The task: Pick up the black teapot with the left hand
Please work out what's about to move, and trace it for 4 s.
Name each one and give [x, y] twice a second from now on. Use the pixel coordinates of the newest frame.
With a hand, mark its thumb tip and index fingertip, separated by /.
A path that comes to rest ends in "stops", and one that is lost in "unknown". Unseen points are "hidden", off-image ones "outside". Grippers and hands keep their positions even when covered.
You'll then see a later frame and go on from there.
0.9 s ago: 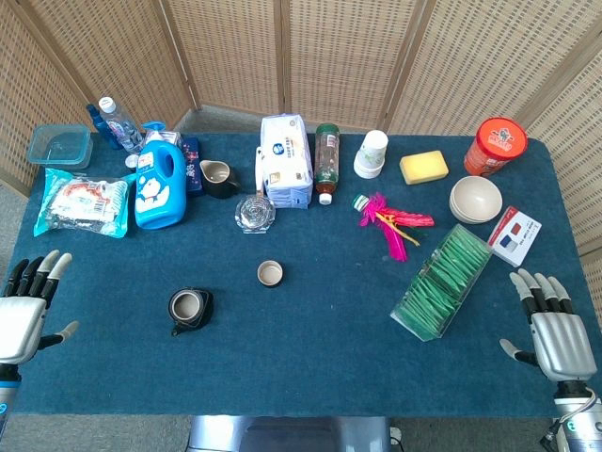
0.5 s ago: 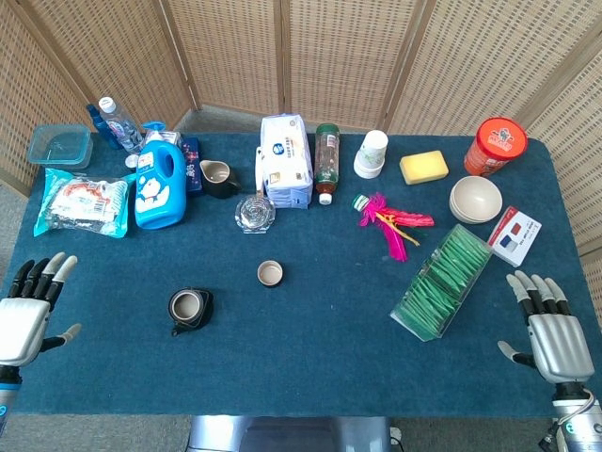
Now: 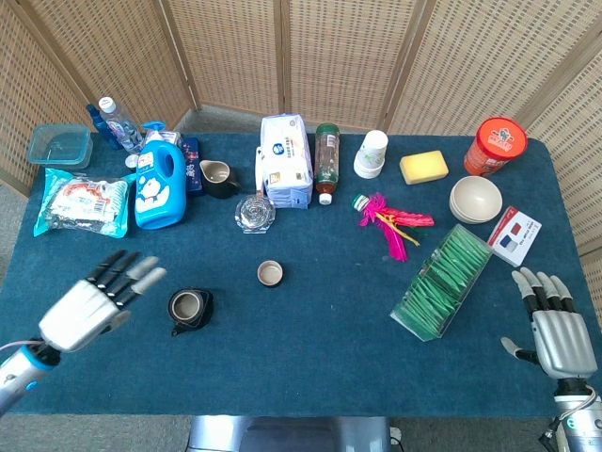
black teapot: [191, 310] [191, 310] [191, 310] [191, 310] [191, 310] [189, 307] [178, 292] [168, 274] [181, 269]
left robot hand: [129, 314]/[165, 271] [169, 321]/[208, 296] [199, 325]/[240, 315] [214, 324]/[253, 322] [226, 322]/[239, 326] [228, 322]/[217, 325] [217, 302]/[202, 308] [197, 253]/[181, 270] [191, 226]/[178, 252]
right robot hand: [502, 339]/[514, 272] [508, 335]/[521, 268] [512, 332]/[526, 266] [513, 332]/[528, 266] [513, 333]/[528, 266] [511, 334]/[526, 268] [509, 337]/[522, 270] [506, 339]/[517, 273] [504, 341]/[515, 274]

